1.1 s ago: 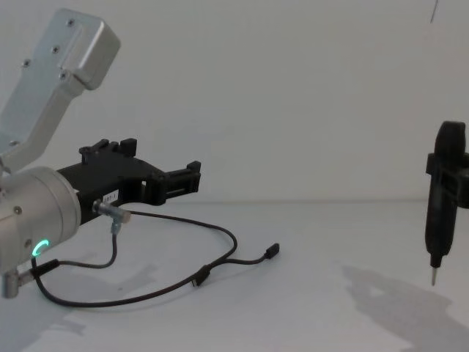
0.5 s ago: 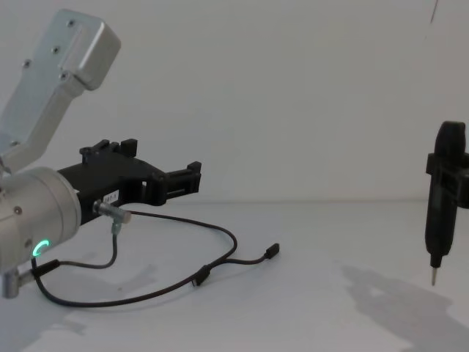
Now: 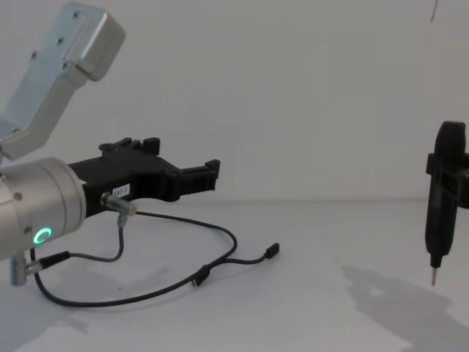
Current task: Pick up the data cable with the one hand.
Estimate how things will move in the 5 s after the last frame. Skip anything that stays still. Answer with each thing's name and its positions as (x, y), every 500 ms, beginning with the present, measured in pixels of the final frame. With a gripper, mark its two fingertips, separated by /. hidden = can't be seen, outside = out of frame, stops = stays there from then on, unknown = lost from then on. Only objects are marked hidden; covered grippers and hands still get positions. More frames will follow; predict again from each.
black data cable: (152, 251) (152, 251) (152, 251) (152, 251) (152, 251) (152, 251) (152, 251) (152, 251) (155, 253) (165, 252) (177, 254)
robot's left gripper: (160, 139)/(217, 163) (194, 175)/(244, 201) (194, 219)/(240, 250) (181, 226)/(229, 255) (195, 229)/(244, 252) (206, 243)/(254, 266) (209, 255)/(252, 277) (220, 260)/(241, 270) (227, 262)/(231, 263) (239, 242)/(242, 244) (248, 224)/(251, 226)

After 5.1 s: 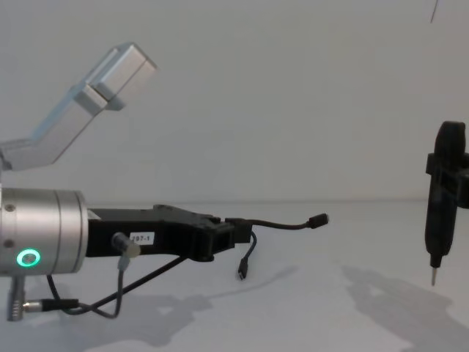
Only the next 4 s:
black test pen: (443, 197) (440, 188) (405, 131) (390, 133) (375, 134) (361, 137) (352, 143) stops
robot's right gripper: (433, 165)/(453, 162) (431, 158)/(450, 155) (400, 99)/(419, 99) (380, 82)/(400, 83) (369, 98)/(388, 98) (357, 108)/(377, 107) (348, 110)/(367, 110) stops

